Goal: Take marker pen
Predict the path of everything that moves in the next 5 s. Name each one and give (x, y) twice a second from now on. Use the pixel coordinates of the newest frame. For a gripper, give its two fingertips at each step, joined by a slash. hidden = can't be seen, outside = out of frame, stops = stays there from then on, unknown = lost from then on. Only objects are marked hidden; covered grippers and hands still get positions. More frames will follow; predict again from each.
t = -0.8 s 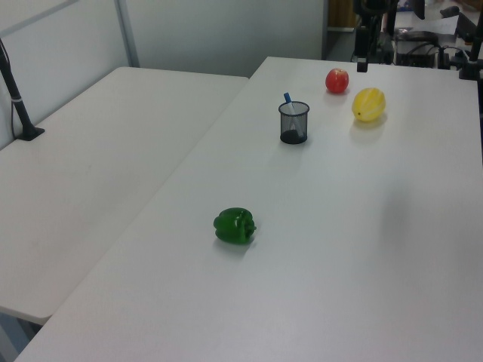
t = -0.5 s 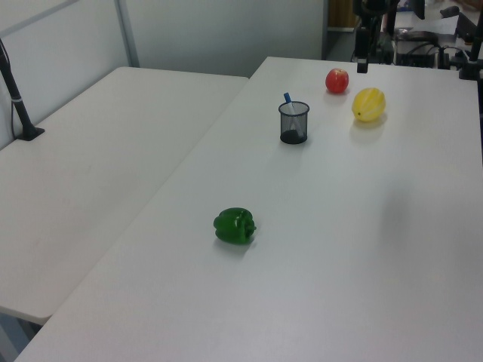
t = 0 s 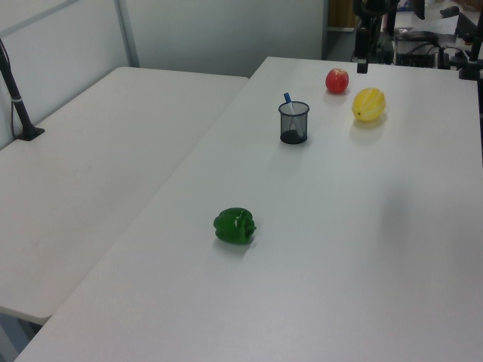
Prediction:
blue and white marker pen: (294, 115) (294, 115) (294, 115) (294, 115) (294, 115) (294, 115) (294, 115) (295, 115) (295, 109) (293, 87) (295, 63)
gripper: (369, 55)/(361, 70) (366, 51)/(356, 66) (345, 53)/(332, 67) (320, 64)/(306, 77) (301, 79)/(286, 92) (292, 88)/(280, 98) (289, 93)/(282, 99) (286, 96)/(283, 99) (285, 94)/(282, 96) (282, 60)/(279, 62) (284, 37)/(281, 39)

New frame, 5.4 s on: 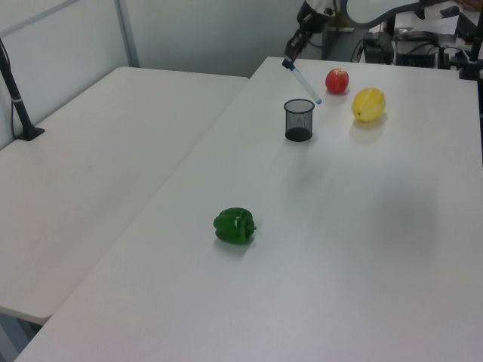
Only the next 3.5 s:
blue and white marker pen: (305, 84) (335, 115) (349, 150) (346, 177) (339, 193) (337, 197) stops
gripper: (289, 62)/(286, 65) (313, 97)/(311, 100) (327, 139)/(325, 143) (321, 170)/(319, 173) (321, 167)/(316, 176) (322, 157)/(312, 176) (328, 114)/(321, 132) (369, 53)/(365, 68)

